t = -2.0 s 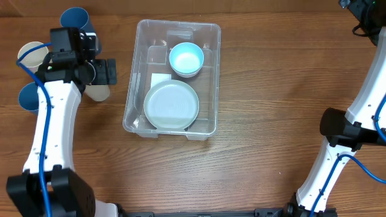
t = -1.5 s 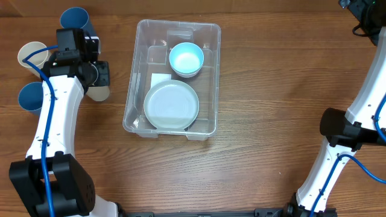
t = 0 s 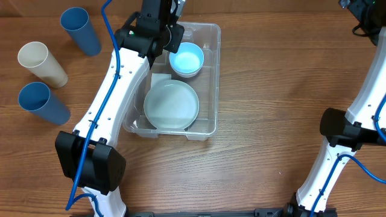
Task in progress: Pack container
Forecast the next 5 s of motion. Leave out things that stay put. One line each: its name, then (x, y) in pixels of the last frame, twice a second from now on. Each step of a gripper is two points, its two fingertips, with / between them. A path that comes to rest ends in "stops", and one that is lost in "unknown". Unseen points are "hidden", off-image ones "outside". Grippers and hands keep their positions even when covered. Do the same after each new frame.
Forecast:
beige cup: (42, 64) (42, 64) (42, 64) (42, 64) (42, 64) (42, 64) (42, 64) (42, 64) (42, 64) (53, 63) (86, 43)
robot's left gripper: (169, 30)/(169, 30) (160, 36)/(160, 37) (160, 36)/(160, 36) (161, 35)/(161, 35) (153, 28)/(168, 29) (149, 15)/(170, 16) (79, 5)/(118, 2) (27, 47)/(58, 32) (48, 54)/(64, 47) (60, 53)/(60, 53) (29, 24)/(29, 24)

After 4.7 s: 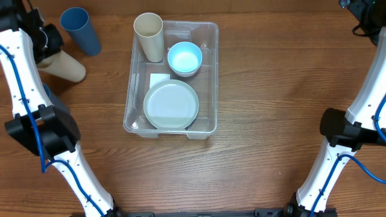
beige cup: (58, 63) (105, 29) (143, 3) (144, 12) (145, 15) (146, 17) (148, 25) (150, 30) stops
blue cup: (80, 31) hidden hidden (80, 31) (80, 31) (80, 31) (80, 31) (80, 31) (80, 31) (82, 34) (89, 33)
robot's left gripper: (59, 48)/(59, 48) (53, 0)/(54, 0) outside (143, 3)/(143, 3) (146, 3)/(146, 3) (147, 4)/(147, 4) (145, 4)/(149, 5) outside (82, 23)/(110, 20) (96, 27)/(96, 27) (72, 14)/(72, 14)

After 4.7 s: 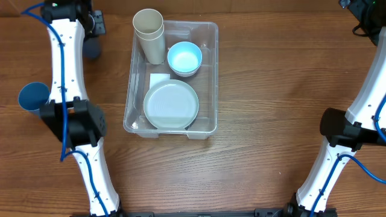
blue cup: (82, 35) (93, 31) (151, 55) (154, 64) (152, 58) (151, 63) stops
robot's left gripper: (93, 29)/(93, 29) (105, 27)/(105, 27) (166, 47)/(166, 47) (166, 57)/(166, 57) (165, 52)/(165, 52) (165, 59)/(165, 60) (161, 53)/(170, 56) (129, 25)/(149, 31) (31, 86)/(58, 79) (33, 90)/(57, 80) (57, 96)/(59, 95)

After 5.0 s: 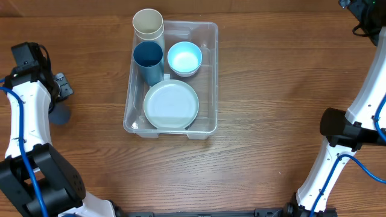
blue cup: (43, 104) (68, 82) (107, 23) (141, 42) (144, 48) (147, 54) (148, 56) stops
robot's left gripper: (57, 96)/(59, 95) (73, 75)/(73, 75) (121, 22)/(122, 22) (148, 42)/(148, 42) (151, 48)/(151, 48) (150, 48)/(158, 51) (134, 42)/(153, 49) (83, 56)/(131, 66) (61, 83)/(113, 90) (78, 114)/(121, 119) (99, 116)/(137, 126)

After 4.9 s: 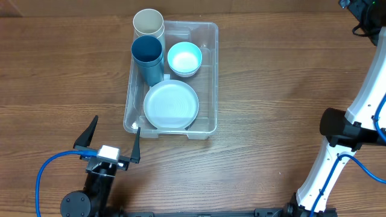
robot's left gripper: (99, 116)/(138, 126) (104, 119)/(139, 127) (105, 124)/(139, 131) stops
robot's right gripper: (350, 1)/(374, 28) (350, 1)/(374, 28) (350, 1)/(374, 28) (348, 1)/(373, 28) (302, 18)/(337, 40) (297, 55)/(327, 70) (286, 95)/(318, 94) (283, 118)/(316, 111) (265, 123)/(295, 116) (264, 125)/(294, 120) (266, 125)/(299, 119)

